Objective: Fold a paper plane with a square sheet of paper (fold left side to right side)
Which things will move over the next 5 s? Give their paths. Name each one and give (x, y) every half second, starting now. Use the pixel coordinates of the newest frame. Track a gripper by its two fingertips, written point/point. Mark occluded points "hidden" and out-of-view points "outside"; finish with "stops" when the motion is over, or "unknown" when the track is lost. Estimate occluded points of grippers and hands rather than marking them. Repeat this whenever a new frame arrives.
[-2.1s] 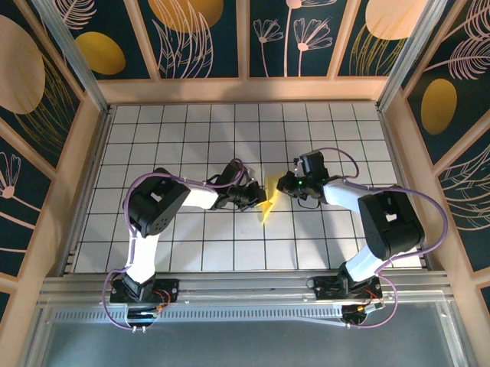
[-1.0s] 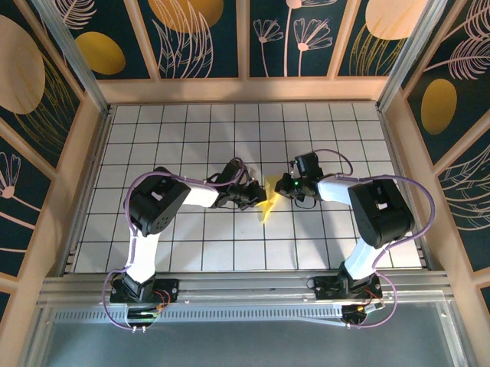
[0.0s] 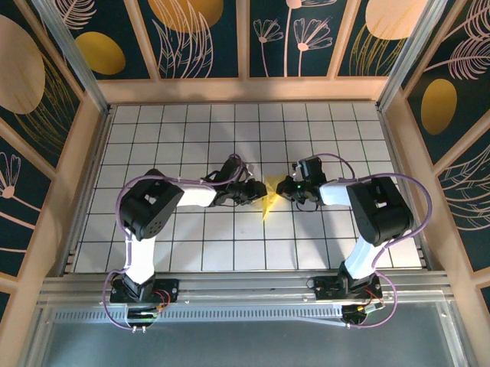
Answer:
robot's left gripper: (262, 195)/(266, 193) (269, 194)/(270, 194) (272, 204)/(273, 203) (270, 207)/(271, 207) stops
robot's right gripper: (277, 192)/(277, 192) (277, 192)/(277, 192) (277, 192)/(277, 192) (277, 192)/(277, 192) (277, 192)/(277, 192) (277, 191)/(277, 191) (271, 195)/(271, 196) (271, 197)/(271, 197) (272, 194)/(272, 194) (276, 187)/(277, 188) (282, 179)/(282, 179)

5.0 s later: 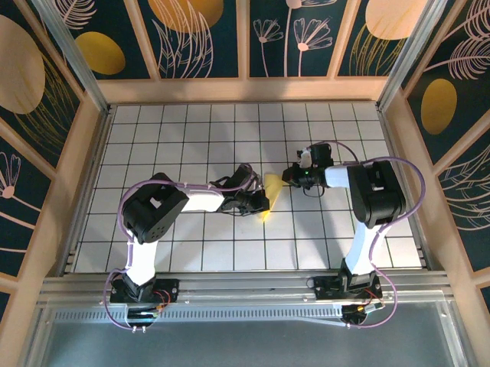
robot's right gripper: (282, 179)/(282, 179) (284, 173)/(284, 173) (293, 170)/(294, 170) (273, 190)/(273, 190) (270, 200)/(270, 200) stops

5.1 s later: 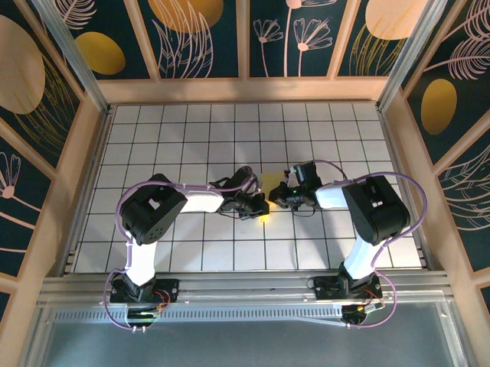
robot's left gripper: (267, 213)/(267, 213) (266, 213)/(266, 213) (271, 215)/(271, 215) (271, 215)/(271, 215) (269, 215)/(269, 215) (268, 215)/(268, 215) (267, 216)/(267, 216) (265, 217)/(265, 217) (257, 225)/(257, 225) (268, 209)/(268, 209) (266, 210)/(266, 210)

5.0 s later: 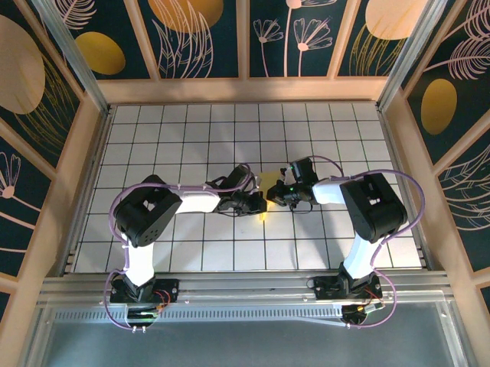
robot's left gripper: (266, 210)/(266, 210) (263, 211)/(263, 211) (263, 211)/(263, 211) (262, 210)/(262, 210) (262, 209)/(262, 209) (262, 209)/(262, 209) (267, 202)/(267, 202) (271, 206)/(271, 206) (268, 209)/(268, 209) (266, 211)/(266, 211) (260, 218)/(260, 218)
robot's right gripper: (267, 200)/(267, 200) (269, 199)/(269, 199) (270, 200)/(270, 200) (269, 201)/(269, 201) (274, 190)/(274, 190) (272, 187)/(272, 187) stops

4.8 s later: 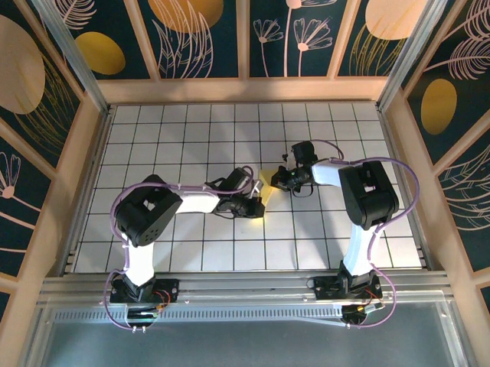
yellow folded paper: (266, 188) (270, 185) (274, 182) (274, 182) (276, 174) (251, 162) (236, 180) (246, 183) (252, 182) stops
robot's left gripper: (263, 215)/(263, 215) (252, 216)/(252, 216) (229, 180)/(235, 178) (225, 177)/(231, 176) (217, 175)/(226, 171) (192, 169)/(209, 161) (183, 172)/(200, 162) (187, 177)/(205, 167) (198, 181)/(217, 171) (217, 183)/(234, 174) (222, 182)/(238, 173)
robot's right gripper: (272, 186)/(272, 186) (276, 178)/(278, 179) (270, 176)/(284, 177) (274, 183)/(283, 182) (281, 176)/(282, 176) (258, 165)/(258, 165) (240, 183)/(240, 183) (251, 185)/(251, 185) (255, 184)/(257, 184) (260, 184)/(265, 186) (261, 183)/(267, 185)

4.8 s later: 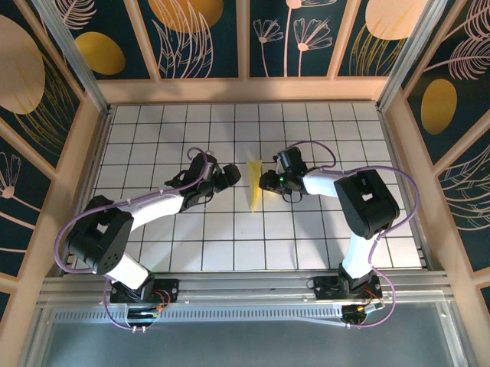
yellow folded paper: (255, 181) (255, 181) (255, 181) (255, 181) (255, 181) (259, 176) (265, 172) (275, 177) (274, 179) (273, 180) (268, 170)
robot's left gripper: (220, 182)/(236, 173) (223, 183)/(238, 174) (223, 183)/(238, 175) (223, 183)/(238, 175) (223, 183)/(238, 175) (223, 183)/(238, 175) (215, 178)/(231, 169) (213, 181)/(230, 172) (213, 181)/(230, 173) (214, 182)/(230, 173) (206, 177)/(224, 168)
robot's right gripper: (261, 185)/(267, 186) (261, 182)/(268, 184) (258, 183)/(266, 185) (256, 190)/(262, 192) (255, 191)/(260, 193) (254, 192)/(255, 192) (264, 180)/(264, 180) (275, 188)/(275, 188) (273, 187)/(277, 187) (273, 188)/(276, 188) (272, 179)/(272, 179)

